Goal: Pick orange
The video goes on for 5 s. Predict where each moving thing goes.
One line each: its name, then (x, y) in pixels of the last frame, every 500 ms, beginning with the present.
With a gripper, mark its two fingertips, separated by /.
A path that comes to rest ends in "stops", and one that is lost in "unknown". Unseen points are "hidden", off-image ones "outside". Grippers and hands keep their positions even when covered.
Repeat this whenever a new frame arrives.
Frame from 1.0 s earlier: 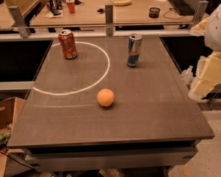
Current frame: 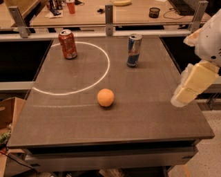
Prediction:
robot gripper: (174, 104)/(184, 41) (158, 112)/(172, 52) (142, 121)/(160, 62) (130, 127)/(151, 70) (126, 128)/(148, 73) (119, 127)/(143, 76) (107, 123)/(135, 77) (100, 120)/(128, 77) (96, 120)/(122, 79) (93, 117)/(115, 81) (92, 110)/(111, 80)

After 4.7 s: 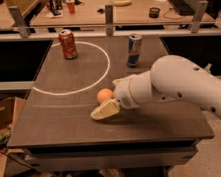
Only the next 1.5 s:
orange: (106, 97) (104, 93) (103, 88) (102, 85)
robot gripper: (93, 116)/(113, 82) (92, 107)/(109, 80) (92, 98)/(106, 77) (92, 92)/(104, 75)

